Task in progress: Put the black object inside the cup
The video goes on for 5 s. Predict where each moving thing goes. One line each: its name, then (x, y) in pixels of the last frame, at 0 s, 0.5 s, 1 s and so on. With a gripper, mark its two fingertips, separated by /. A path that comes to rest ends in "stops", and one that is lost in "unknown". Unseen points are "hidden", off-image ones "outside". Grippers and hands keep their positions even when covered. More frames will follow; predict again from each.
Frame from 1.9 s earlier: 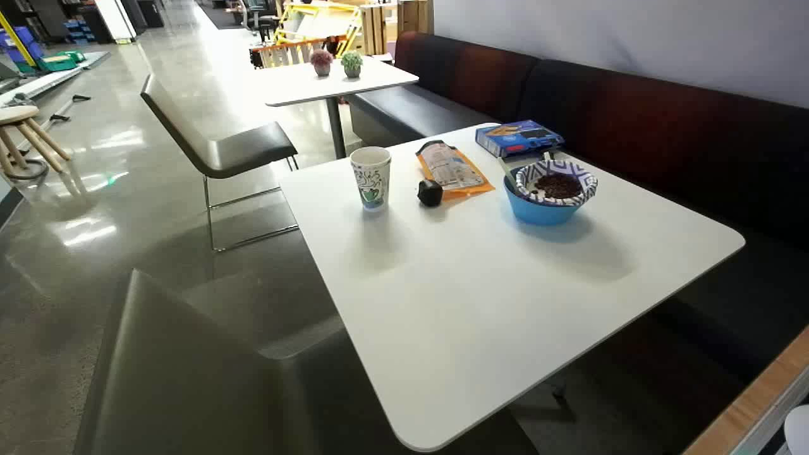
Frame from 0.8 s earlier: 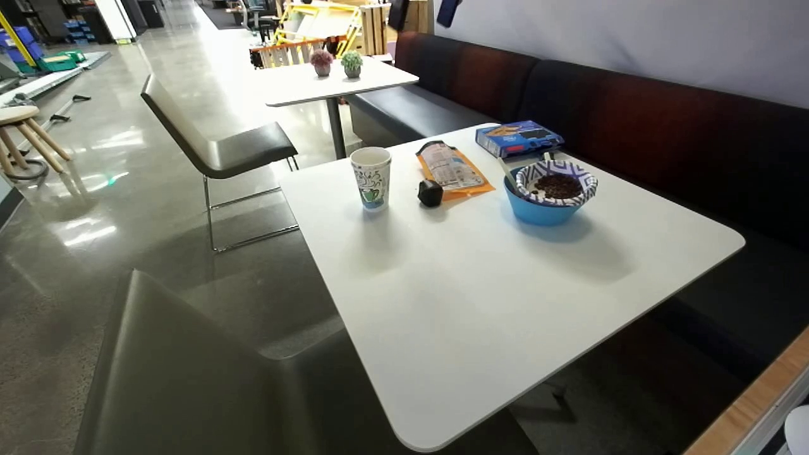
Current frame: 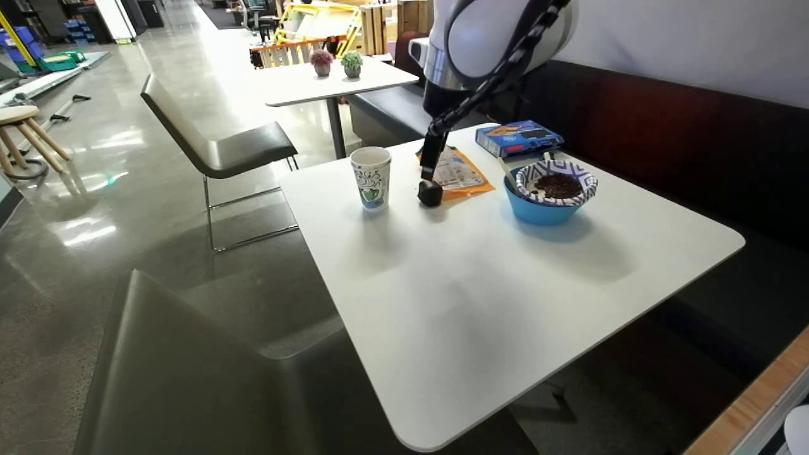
small black object: (430, 193) (430, 193) (430, 193) (431, 193) (434, 191) (439, 189) (446, 187) (449, 186) (449, 186) (449, 183) (448, 176)
gripper: (436, 150)/(427, 177) (434, 151)/(425, 178) (419, 156)/(414, 186) (418, 170)/(417, 200) (418, 182)/(420, 206) (434, 183)/(434, 190) (439, 168)/(438, 175) (463, 175)/(459, 193) (467, 176)/(453, 196) (463, 177)/(442, 195) (456, 178)/(436, 192)

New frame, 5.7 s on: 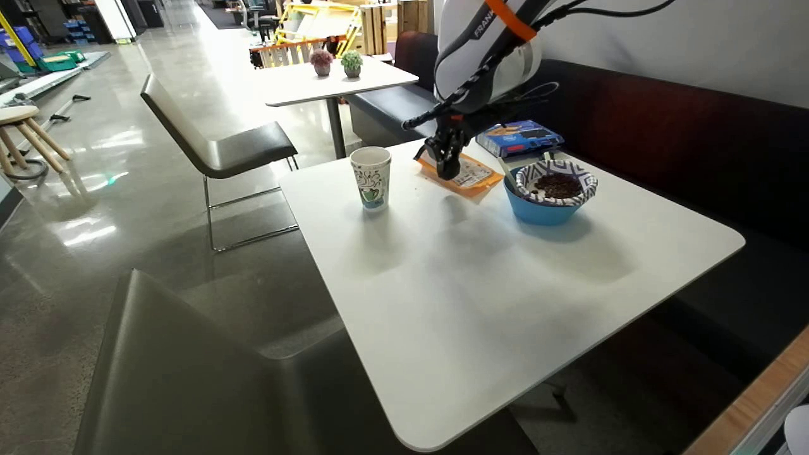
small black object: (447, 167) (418, 143) (388, 119) (366, 113) (367, 136) (374, 148) (373, 152) (370, 157) hidden hidden hidden
gripper: (452, 164)/(442, 170) (430, 98)/(418, 102) (377, 85)/(365, 87) (372, 111)/(361, 113) (371, 134)/(360, 138) (380, 145)/(369, 150) (378, 146)/(367, 151) (377, 149)/(362, 155) (397, 122)/(367, 132) (464, 106)/(439, 113) unknown

